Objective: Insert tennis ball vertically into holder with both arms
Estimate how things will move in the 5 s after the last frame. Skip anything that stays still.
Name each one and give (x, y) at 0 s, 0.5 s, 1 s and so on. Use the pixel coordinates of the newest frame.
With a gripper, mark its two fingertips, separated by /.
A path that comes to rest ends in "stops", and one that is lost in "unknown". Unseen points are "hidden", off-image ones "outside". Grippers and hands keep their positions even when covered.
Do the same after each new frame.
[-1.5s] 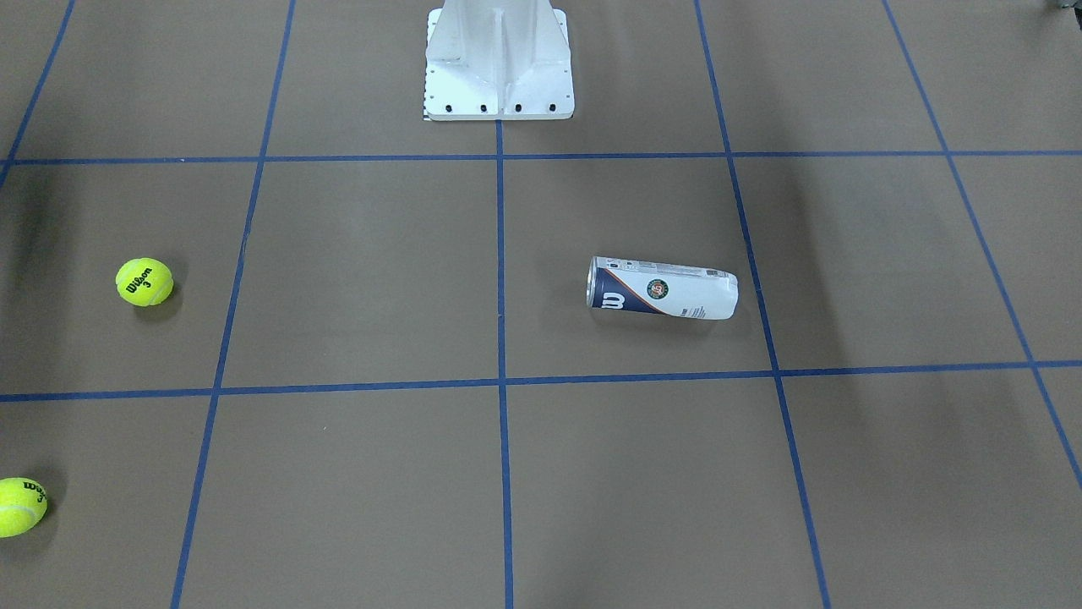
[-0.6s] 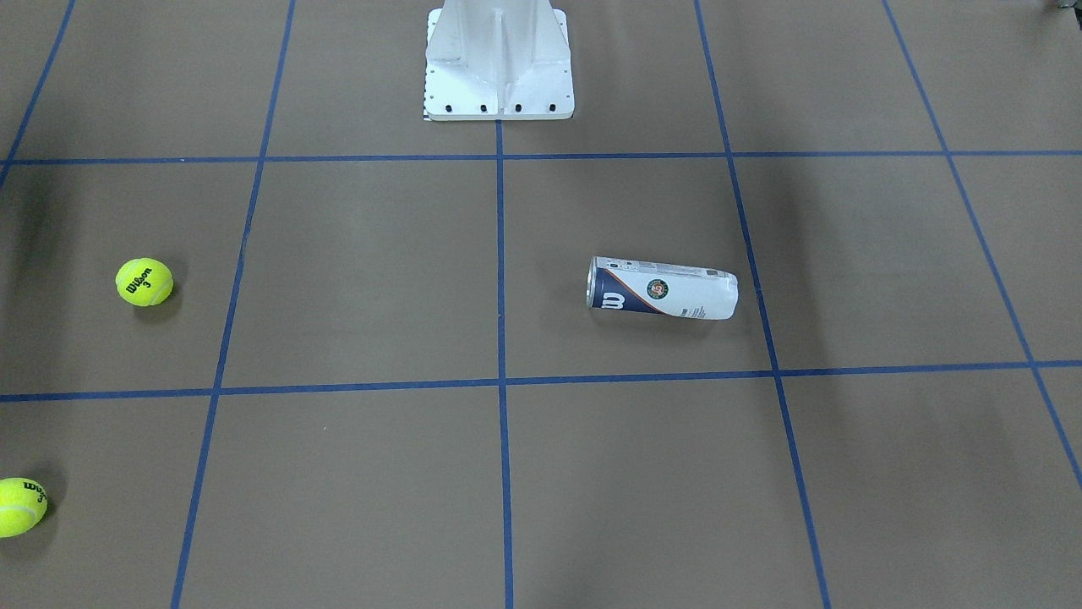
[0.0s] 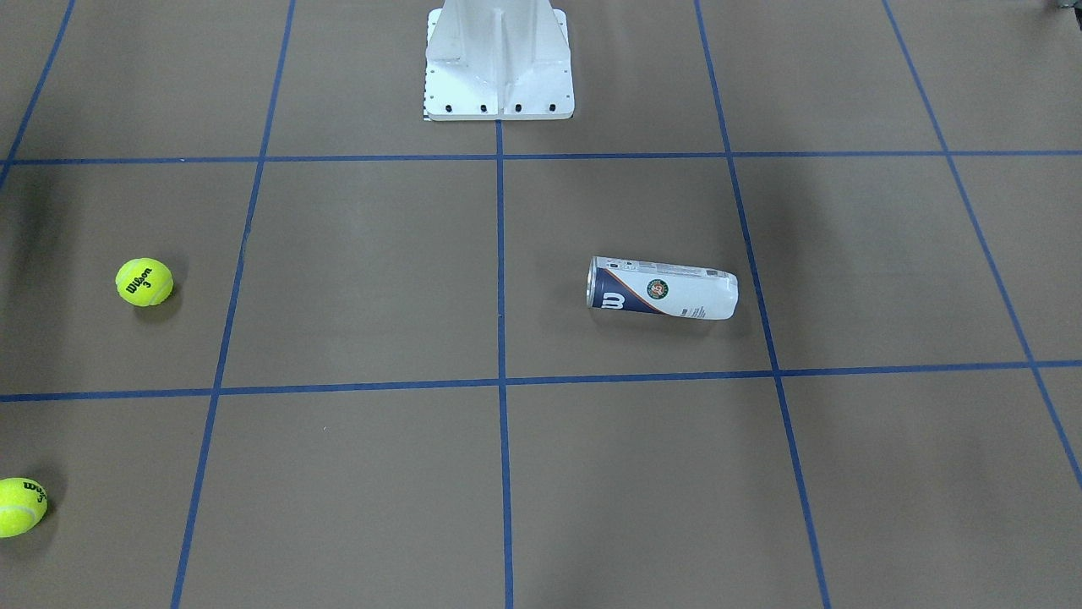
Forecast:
robot's left gripper: outside outside/(1061, 296) (985, 373)/(920, 318) (816, 378)/(766, 311) (650, 329)/(624, 269) (631, 318)/(621, 265) (618, 310)/(613, 260) (613, 312)/(610, 263) (606, 310)/(602, 262) (600, 309)/(595, 261) (596, 310)/(590, 263)

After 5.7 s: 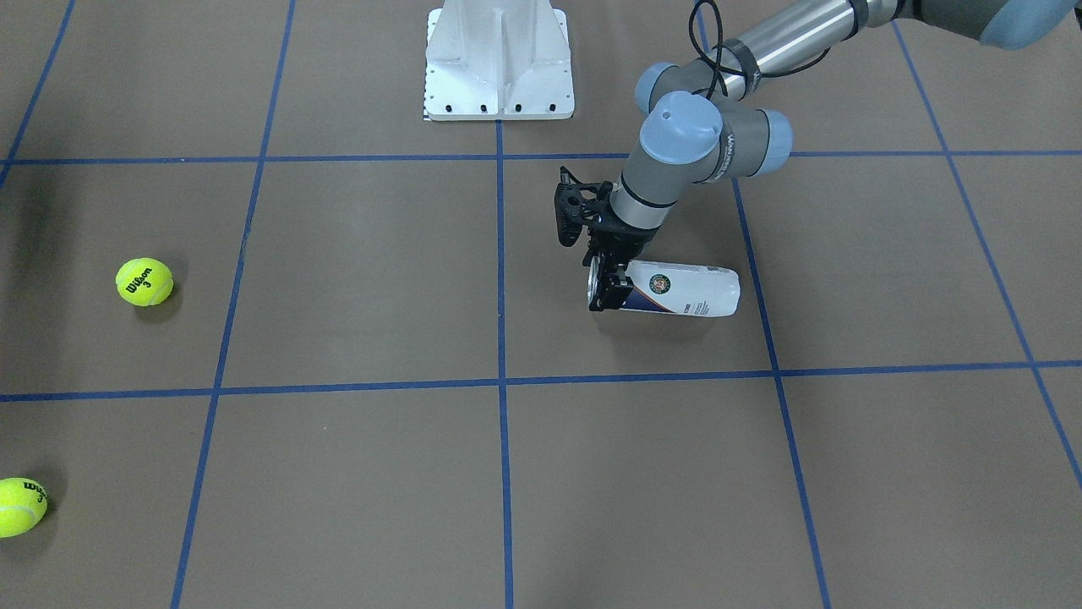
white and navy tennis ball can: (664, 288) (637, 263) (576, 246) (518, 235) (487, 242) stops
robot's left gripper: (594, 309)/(588, 270) (569, 283)/(560, 243) (531, 258)/(508, 216) (491, 245)/(452, 191) (495, 254)/(456, 191) (494, 256)/(462, 197) (473, 236)/(446, 183) (475, 232)/(447, 181) (484, 248)/(455, 199) (488, 249)/(459, 200) (502, 253)/(465, 197)

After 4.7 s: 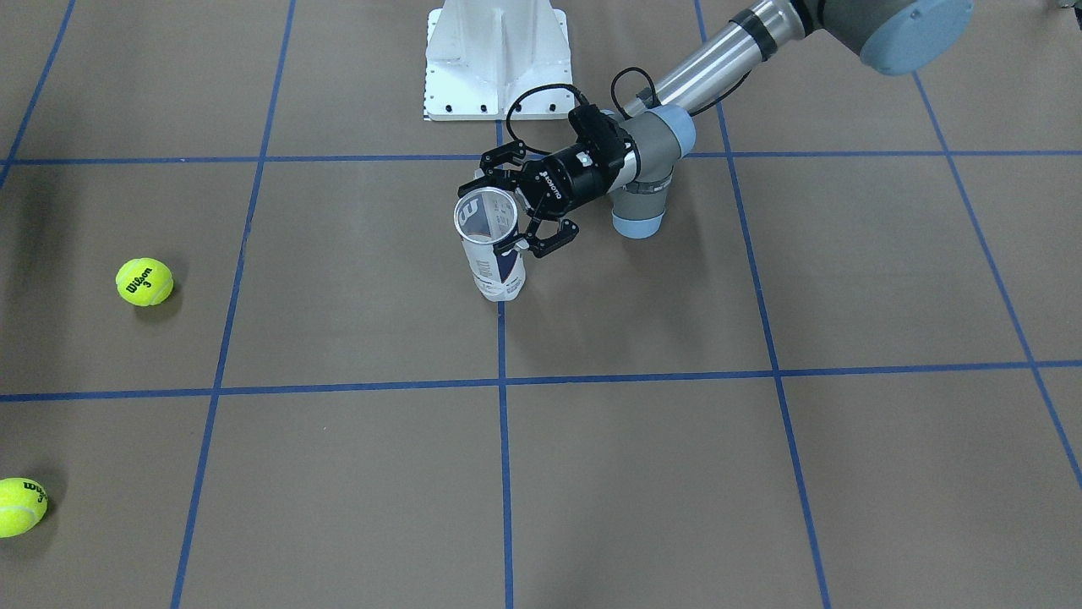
robot's left gripper: (492, 249)/(460, 198) (504, 254)/(465, 196) (502, 254)/(461, 196) (509, 248)/(467, 188) (534, 227)/(494, 168) (567, 221)/(533, 163) (571, 239)/(540, 185) (552, 239)/(524, 186) (524, 239)/(499, 186) (510, 244)/(484, 190) (502, 250)/(477, 196)

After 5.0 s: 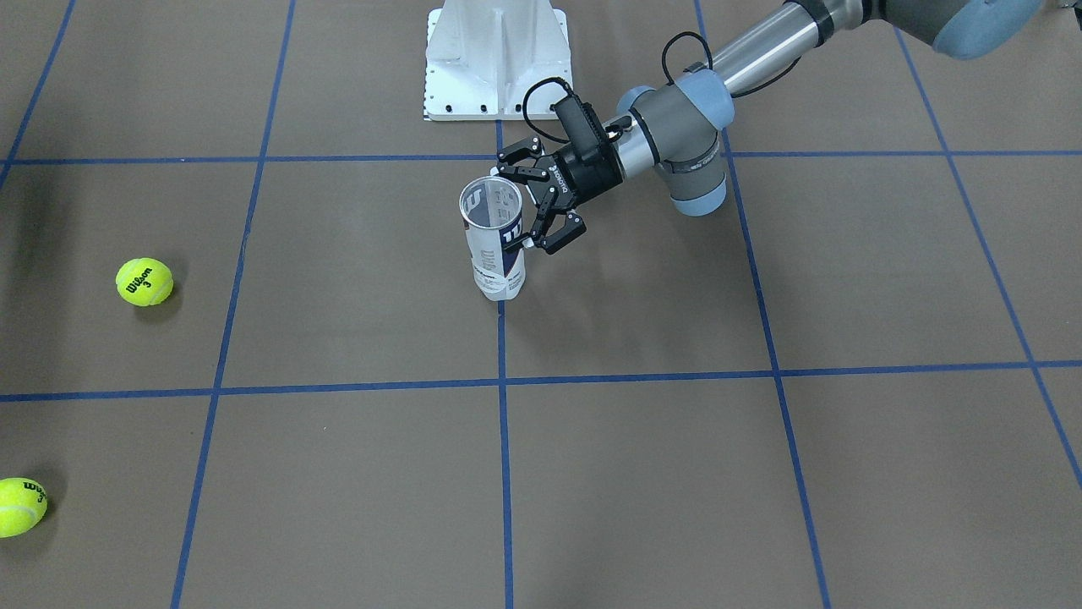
robot's left gripper: (502, 250)/(477, 196) (494, 252)/(470, 202) (487, 260)/(461, 211) stops
robot's right gripper: outside outside outside outside outside (86, 278)/(11, 278) (125, 274)/(53, 275) (148, 278)/(79, 278) (158, 289)/(92, 290) (166, 289)/(109, 290) (182, 278)/(135, 281)

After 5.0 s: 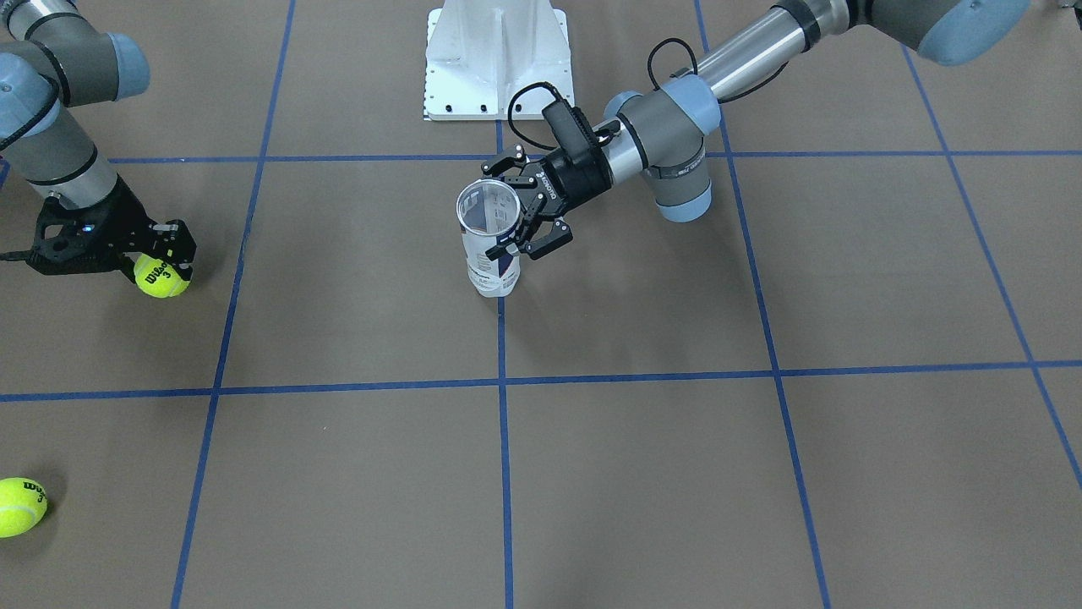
yellow tennis ball: (162, 272) (235, 240) (307, 207) (396, 186) (479, 172) (482, 178) (486, 191) (490, 238) (494, 274) stops
robot's right gripper: (181, 279)/(134, 281) (238, 251)/(187, 252) (334, 216)/(281, 215) (438, 185)/(383, 183) (513, 181)/(458, 175) (516, 186)/(463, 178) (513, 196)/(461, 188) (522, 194)/(449, 184) (520, 190)/(446, 181) (418, 231)/(335, 229) (225, 305)/(129, 315)

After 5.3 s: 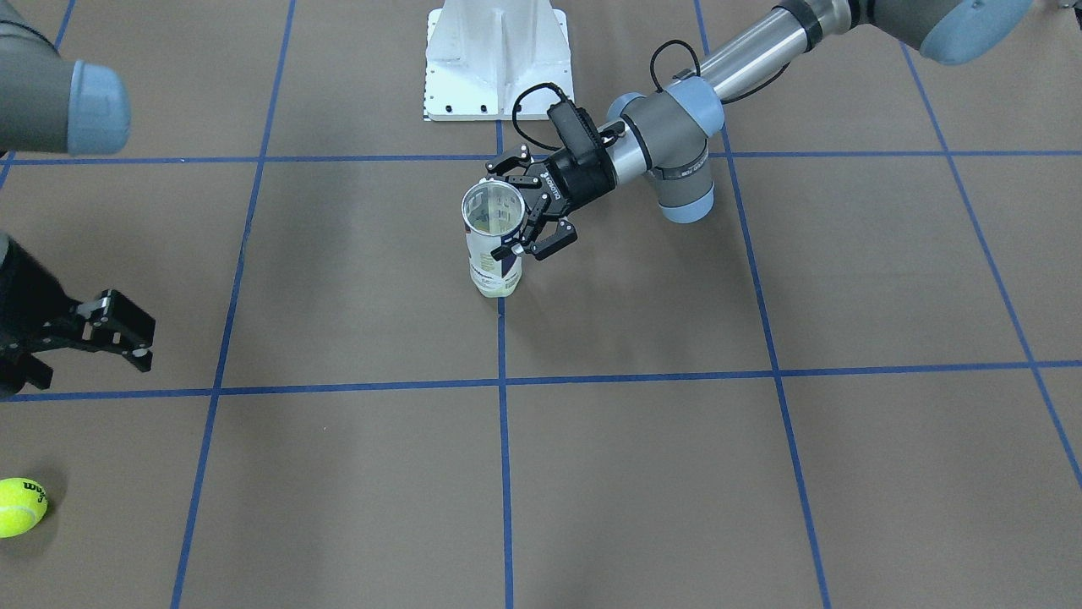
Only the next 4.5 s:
yellow tennis ball: (15, 506) (15, 506) (15, 506) (15, 506) (16, 506) (18, 509) (39, 495) (148, 401) (256, 307) (321, 250)
robot's right gripper: (139, 368)/(42, 385) (44, 462)/outside (28, 478)/outside (16, 494)/outside (33, 500)/outside (40, 502)/outside (49, 505)/outside (139, 453)/(82, 456) (270, 311)/(212, 310) (400, 217)/(342, 213)

